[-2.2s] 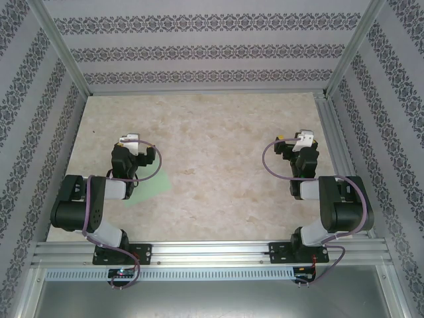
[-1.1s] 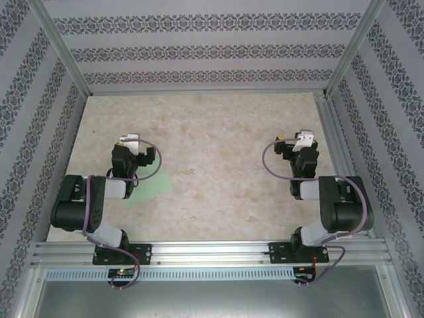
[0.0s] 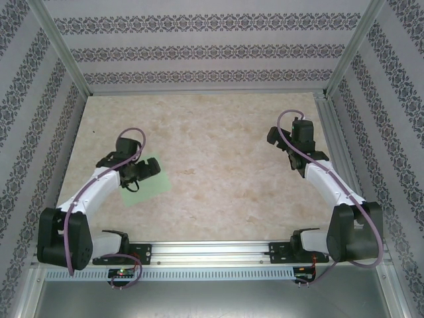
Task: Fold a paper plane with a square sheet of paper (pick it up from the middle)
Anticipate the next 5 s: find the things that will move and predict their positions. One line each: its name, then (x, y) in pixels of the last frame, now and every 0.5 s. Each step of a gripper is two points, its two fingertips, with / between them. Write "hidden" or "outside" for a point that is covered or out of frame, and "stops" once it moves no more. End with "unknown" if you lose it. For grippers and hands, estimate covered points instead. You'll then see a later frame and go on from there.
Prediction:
light green square paper: (142, 179) (143, 179) (161, 175) (191, 169) (205, 166) stops
robot's left gripper: (134, 179)/(155, 169) (145, 177)/(167, 170) (156, 179)/(177, 172) (205, 167)/(225, 161) (191, 157)/(209, 147) (148, 165)/(165, 151) (146, 167)/(163, 154) (148, 169)/(164, 156) stops
robot's right gripper: (273, 132)/(294, 141) (272, 135)/(293, 143) (273, 138)/(294, 146) (273, 140)/(295, 148) (249, 137)/(272, 141) (198, 159)/(219, 155) (197, 166)/(216, 161) (197, 168)/(216, 164) (198, 167)/(214, 164) (197, 168)/(219, 164) (197, 178)/(218, 174)

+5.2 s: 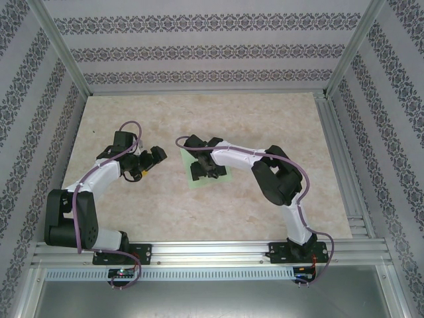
light green square paper: (205, 165) (207, 166) (207, 166) (207, 165) (195, 161) (192, 164) (195, 168) (197, 169) stops
robot's left gripper: (149, 172)/(164, 158) (149, 172)/(164, 159) (149, 172)/(164, 159) (149, 172)/(164, 159) (149, 173)/(165, 160) (159, 170)/(171, 160) (180, 171)/(187, 167) (189, 173)/(190, 173) (190, 175)/(190, 174) (190, 174)/(192, 173) (179, 169)/(189, 164)
robot's right gripper: (199, 177)/(217, 174) (191, 165)/(213, 162) (196, 164)/(216, 161) (196, 164)/(213, 162) (197, 164)/(204, 164) (188, 158)/(193, 159) (196, 166)/(202, 167) (197, 167)/(203, 169) (198, 168)/(210, 170) (196, 169)/(207, 170) (201, 170)/(209, 171)

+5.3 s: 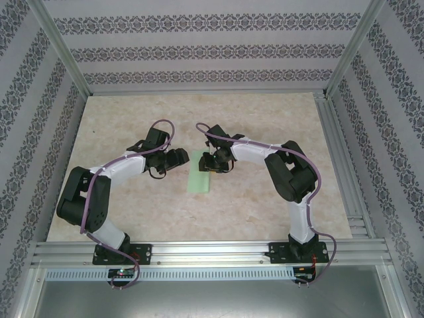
robot's left gripper: (172, 167)/(186, 160) (170, 167)/(186, 159) (171, 169)/(187, 162) (184, 170)/(191, 167) (192, 172)/(196, 170) (193, 173)/(196, 172) (193, 175)/(195, 174) stops
robot's right gripper: (202, 170)/(209, 171) (203, 170)/(210, 172) (202, 170)/(210, 172) (202, 170)/(210, 172) (203, 170)/(210, 172) (203, 171)/(210, 172) (202, 170)/(210, 172) (206, 159)/(216, 162) (201, 168)/(204, 169) (205, 173)/(206, 174) (204, 173)/(206, 173)

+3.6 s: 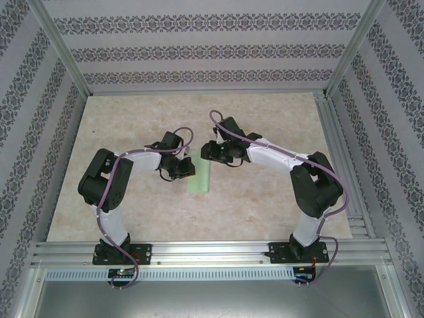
robot's right gripper: (202, 156)/(210, 158) (202, 170)/(204, 170) (205, 173)/(206, 174) (202, 174)/(203, 175) (203, 184)/(204, 184) (204, 191)/(205, 191) (204, 191)/(206, 191) (204, 166)/(206, 166) (206, 165)/(208, 166) (207, 155)/(209, 156) (209, 154)/(211, 155)

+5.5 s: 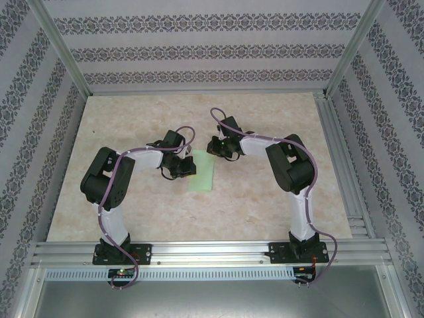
robot's left gripper: (194, 176)/(195, 175) (194, 175)/(195, 175) (194, 176)/(195, 176) (191, 171)/(194, 170) (200, 167)/(202, 166) (206, 162)/(208, 161) (211, 160)/(212, 160) (211, 160)/(212, 160) (211, 161)/(212, 160) (211, 161)/(212, 160) (208, 156)/(211, 155)
robot's right gripper: (209, 151)/(210, 151) (210, 148)/(214, 149) (205, 171)/(206, 172) (203, 176)/(205, 176) (205, 169)/(208, 169) (206, 174)/(208, 175) (207, 174)/(209, 174) (207, 178)/(209, 179) (205, 190)/(207, 191) (209, 191)/(211, 192) (213, 166)/(215, 166)

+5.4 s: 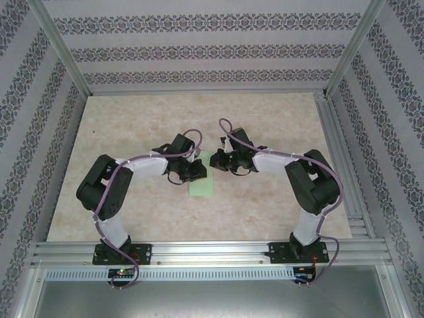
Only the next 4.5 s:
robot's left gripper: (204, 177)/(206, 177) (209, 186)/(210, 185) (206, 190)/(207, 190) (206, 190)/(207, 190) (206, 190)/(207, 190) (206, 190)/(207, 190) (206, 190)/(207, 190) (206, 190)/(207, 190) (199, 190)/(207, 188) (181, 192)/(195, 187)
robot's right gripper: (209, 165)/(210, 165) (208, 170)/(208, 171) (208, 170)/(208, 170) (208, 166)/(208, 166) (210, 155)/(210, 155) (207, 151)/(208, 151) (204, 157)/(205, 157) (209, 149)/(209, 149) (212, 146)/(214, 147) (204, 166)/(207, 167)

